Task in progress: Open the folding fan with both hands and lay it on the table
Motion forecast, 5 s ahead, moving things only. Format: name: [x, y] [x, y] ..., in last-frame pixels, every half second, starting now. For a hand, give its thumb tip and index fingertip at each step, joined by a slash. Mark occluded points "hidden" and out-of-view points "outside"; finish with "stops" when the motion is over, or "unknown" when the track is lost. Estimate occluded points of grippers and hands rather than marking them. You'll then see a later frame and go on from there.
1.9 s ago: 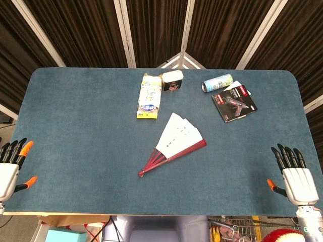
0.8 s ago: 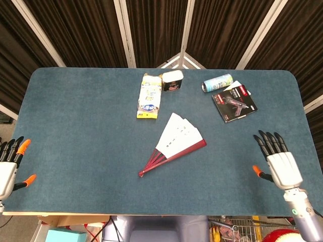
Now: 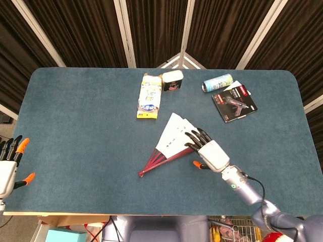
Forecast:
white folding fan with red ribs: [176, 141] [176, 141] [176, 141] [176, 141] [176, 141] [176, 141] [176, 142] [176, 140] [178, 135] [177, 127] [175, 118]
left robot hand: [34, 173]/[29, 139] [34, 173]/[29, 138] [34, 172]/[28, 138] [34, 172]/[27, 137] [33, 171]/[26, 137] [33, 171]/[26, 137] [33, 171]/[26, 137] [34, 171]/[27, 137] [34, 171]/[27, 136] [36, 171]/[28, 135] [52, 161]/[47, 126]
right robot hand: [194, 161]/[185, 145] [182, 157]/[174, 142] [178, 159]/[171, 144] [174, 163]/[167, 149] [171, 165]/[165, 153] [167, 166]/[163, 156] [164, 164]/[162, 159] [165, 161]/[163, 157] [167, 152]/[166, 147] [172, 132]/[171, 128] [173, 115]/[173, 111]

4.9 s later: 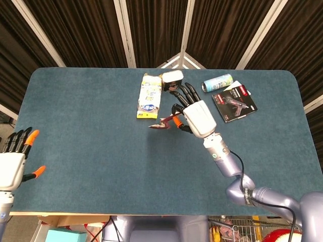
white folding fan with red ribs: [176, 119] [173, 112] [169, 109] [163, 108] [158, 109] [159, 110] [160, 111] [166, 108] [175, 109] [182, 111] [186, 115]
left robot hand: [44, 166]/[38, 131] [83, 140]/[82, 106] [114, 129]/[115, 103] [132, 124]/[134, 105] [146, 123]/[142, 107] [140, 120]/[139, 109] [131, 116]/[132, 111] [115, 108]/[118, 103] [107, 106]/[110, 102] [111, 109]/[114, 105] [115, 114]/[118, 110]
right robot hand: [174, 117]/[174, 113] [170, 109]/[170, 105] [166, 103]/[166, 100] [160, 102]/[160, 99] [156, 104]/[156, 100] [163, 105]/[163, 100] [172, 105]/[173, 101] [187, 104]/[187, 100] [204, 109]/[204, 105] [212, 112]/[212, 108] [217, 114]/[218, 110]

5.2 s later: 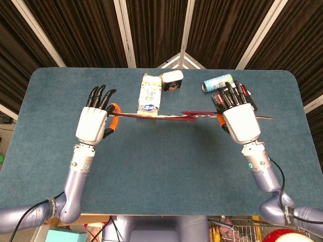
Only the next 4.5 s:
white folding fan with red ribs: [188, 116] [191, 123] [201, 137] [203, 140] [203, 141] [205, 142] [209, 141] [218, 136] [223, 141] [226, 148]
left robot hand: [117, 116]/[119, 112] [119, 122]/[121, 118] [114, 128]/[117, 100] [109, 128]/[110, 96] [106, 128]/[107, 94] [105, 127]/[106, 92] [106, 127]/[107, 92] [105, 128]/[105, 92] [101, 131]/[100, 95] [92, 134]/[90, 98]
right robot hand: [219, 115]/[220, 111] [224, 124]/[225, 120] [230, 143]/[226, 133] [232, 153]/[218, 121] [224, 160]/[205, 127] [223, 159]/[202, 134] [232, 148]/[211, 122] [248, 134]/[229, 106] [265, 134]/[244, 91] [271, 129]/[257, 92]

